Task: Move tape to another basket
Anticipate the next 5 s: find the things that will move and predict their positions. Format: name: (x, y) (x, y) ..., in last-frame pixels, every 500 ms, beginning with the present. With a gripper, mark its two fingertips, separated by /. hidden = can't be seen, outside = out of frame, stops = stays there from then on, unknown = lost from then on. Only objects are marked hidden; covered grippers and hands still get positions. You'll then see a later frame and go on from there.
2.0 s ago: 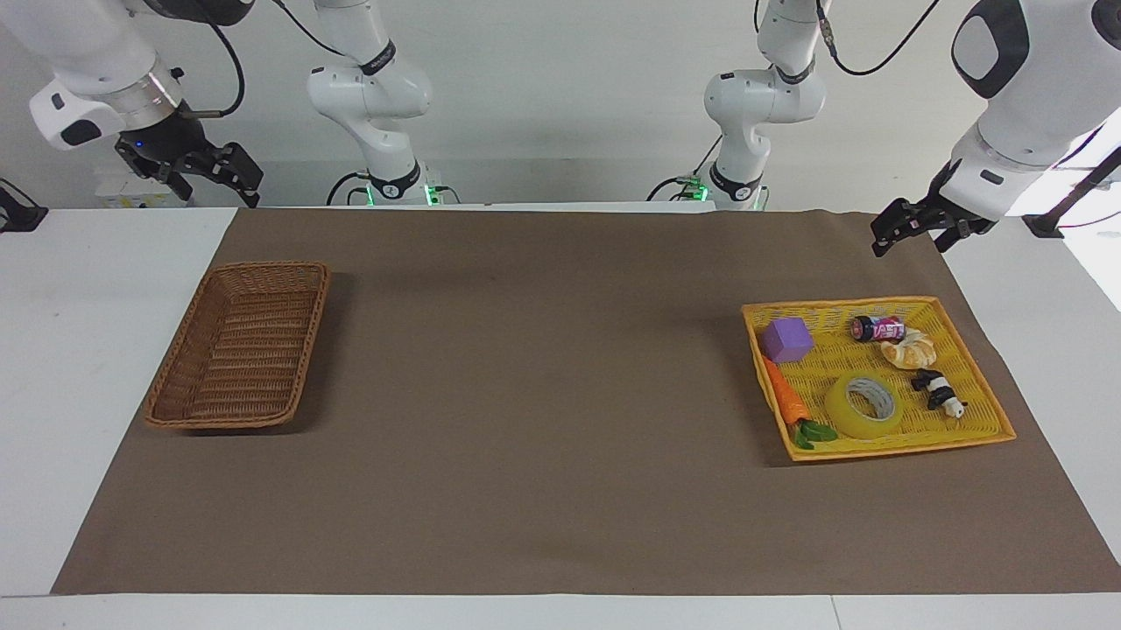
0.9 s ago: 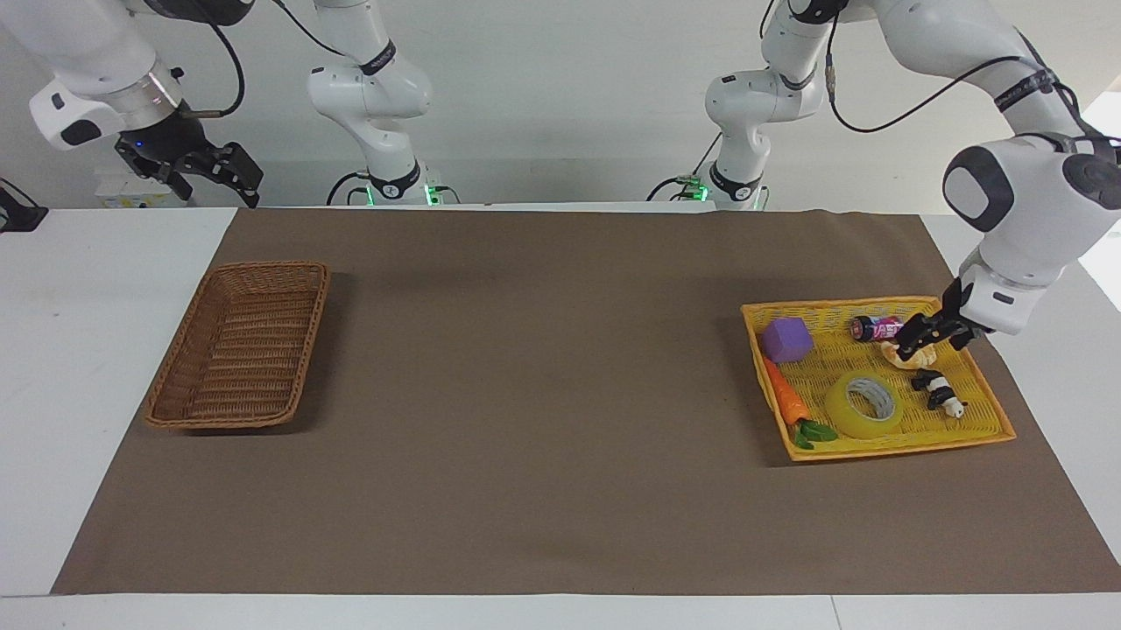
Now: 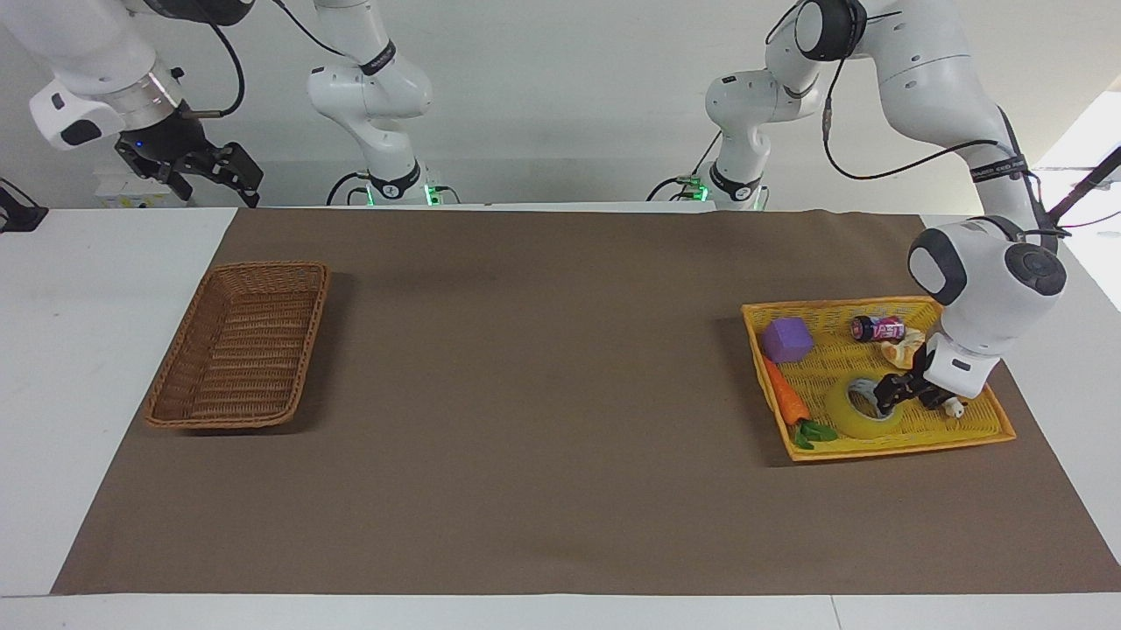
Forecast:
yellow tape roll: (864, 404) (864, 404) (864, 404) (861, 399) (829, 380) (662, 344) (638, 342) stops
robot's left gripper: (885, 410)/(924, 402) (882, 401)/(917, 397) (870, 404)/(896, 402) (876, 403)/(888, 402) (848, 388)/(859, 386) (660, 348)/(672, 348) (652, 350)/(664, 350) stops
robot's right gripper: (189, 195)/(251, 202) (189, 195)/(251, 202) (189, 195)/(251, 202) (189, 195)/(251, 202) (189, 195)/(251, 202) (189, 195)/(251, 202) (221, 218)/(279, 213) (357, 285)/(382, 265) (494, 338)/(516, 317) (566, 353)/(585, 332) (596, 342)/(618, 323)

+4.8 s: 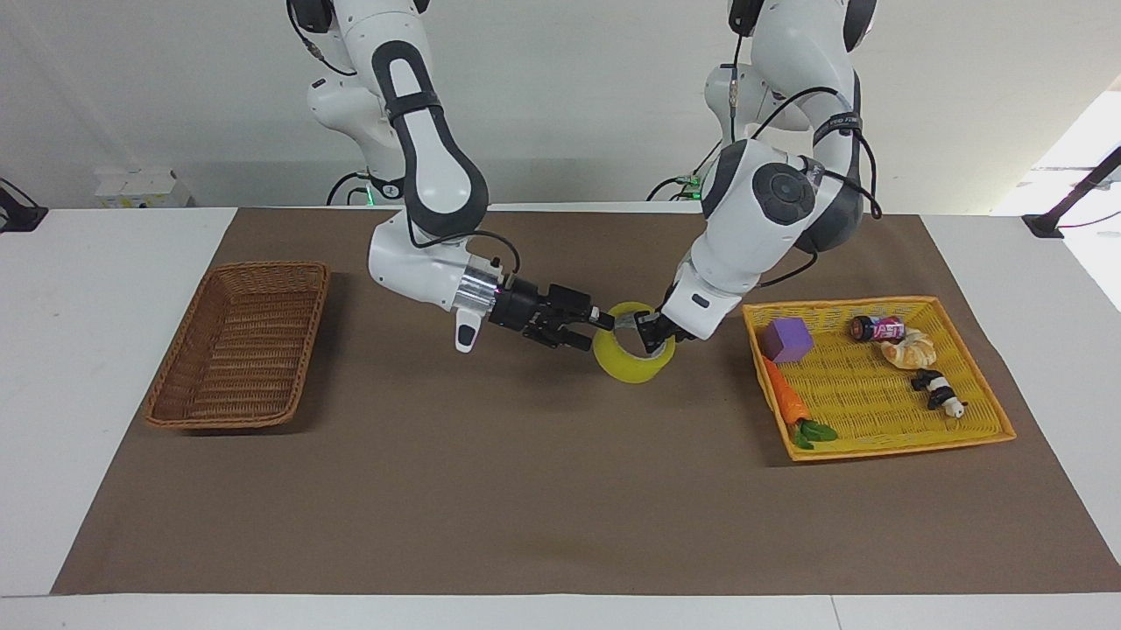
yellow tape roll: (634, 341) (634, 341) (634, 341) (632, 345) (547, 363) (371, 343) (262, 325) (261, 334) (260, 341) stops
robot's left gripper: (649, 350)/(661, 349) (650, 349)/(661, 348) (649, 349)/(661, 348) (635, 330)/(671, 328) (757, 323)/(808, 314) (893, 321)/(941, 313) (916, 321)/(963, 311) (917, 267)/(972, 257) (916, 240)/(977, 231) (907, 223)/(967, 214) (900, 227)/(959, 218)
robot's right gripper: (590, 344)/(611, 325) (600, 343)/(620, 325) (606, 342)/(619, 331) (605, 345)/(618, 334) (549, 364)/(563, 352) (324, 356)/(331, 345) (226, 317)/(233, 305) (241, 337)/(249, 326) (220, 339)/(238, 320) (158, 298)/(214, 284) (171, 227)/(235, 223)

